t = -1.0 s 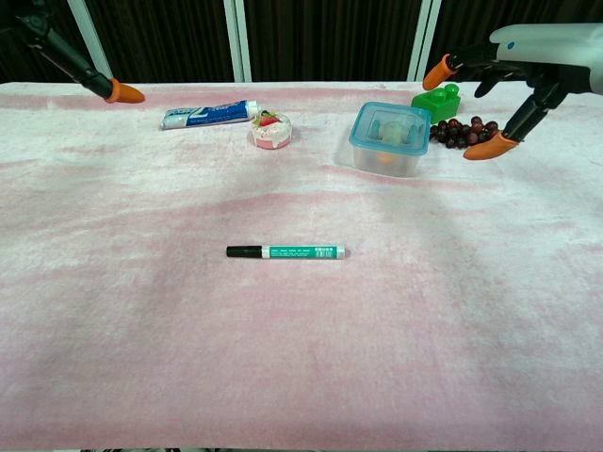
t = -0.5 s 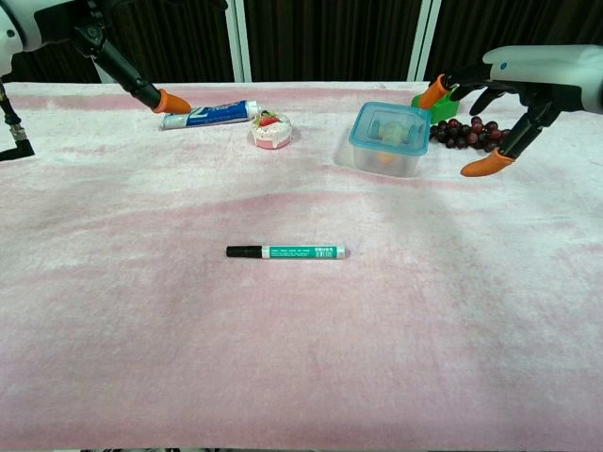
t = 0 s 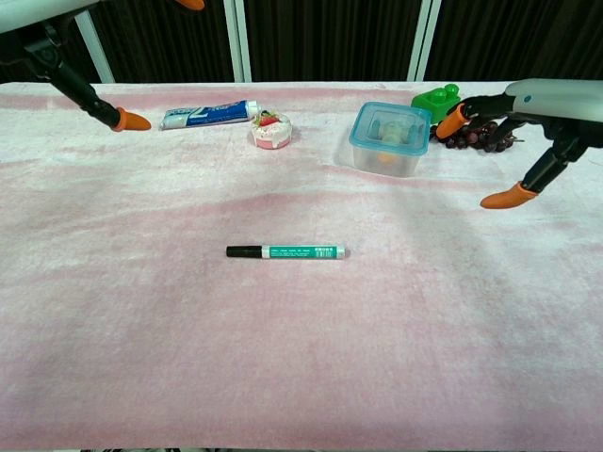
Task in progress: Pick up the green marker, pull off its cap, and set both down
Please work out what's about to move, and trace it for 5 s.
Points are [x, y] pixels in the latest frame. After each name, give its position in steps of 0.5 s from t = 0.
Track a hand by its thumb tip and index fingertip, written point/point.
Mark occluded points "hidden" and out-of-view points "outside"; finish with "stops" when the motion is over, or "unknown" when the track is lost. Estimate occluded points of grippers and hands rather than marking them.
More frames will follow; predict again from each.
green marker: [297, 252] [297, 252] [297, 252] [297, 252] [297, 252] [295, 251] [322, 227] [371, 146] [360, 89] [342, 122] [335, 122]
black marker cap: [244, 251] [244, 251] [244, 251] [244, 251] [244, 249] [243, 248] [266, 228] [303, 147] [292, 91] [280, 127] [273, 129]
left robot hand: [150, 126]/[202, 8] [4, 119]/[19, 0] [0, 118]/[24, 0] [0, 118]/[23, 0] [0, 117]/[20, 0] [0, 117]/[19, 0] [2, 127]/[32, 7] [96, 141]/[138, 48] [232, 148]/[266, 79] [263, 132]/[284, 86] [266, 140]/[282, 107]
right robot hand: [481, 203]/[438, 136] [422, 271]/[391, 214] [355, 257]/[344, 226] [336, 258]/[330, 232] [325, 263]/[323, 243] [322, 261]/[323, 245] [351, 235]/[351, 219] [403, 155]/[401, 138] [397, 97]/[396, 81] [379, 128]/[378, 113] [373, 127]/[372, 112]

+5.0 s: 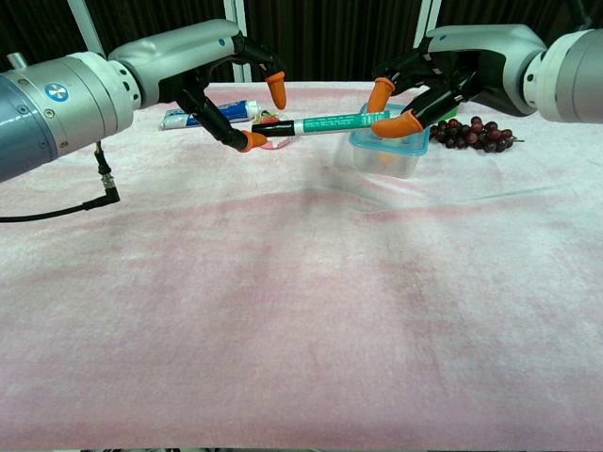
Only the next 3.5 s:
green marker: [335, 122] [336, 126] [339, 129] [354, 128] [374, 146] [379, 203] [374, 234] [377, 237]
black marker cap: [273, 129] [275, 131] [275, 131] [260, 126] [204, 137] [147, 166] [152, 184] [152, 184]
left robot hand: [266, 140]/[282, 107] [278, 141]/[288, 120] [275, 141]/[279, 124] [258, 136]/[262, 120] [203, 146]/[207, 130] [145, 180]/[152, 152] [138, 213]/[161, 129] [120, 177]/[147, 82]
right robot hand: [373, 127]/[372, 112] [372, 131]/[372, 115] [375, 134]/[375, 118] [388, 134]/[388, 119] [406, 152]/[406, 138] [409, 209]/[407, 194] [411, 230]/[404, 197] [457, 201]/[443, 123]

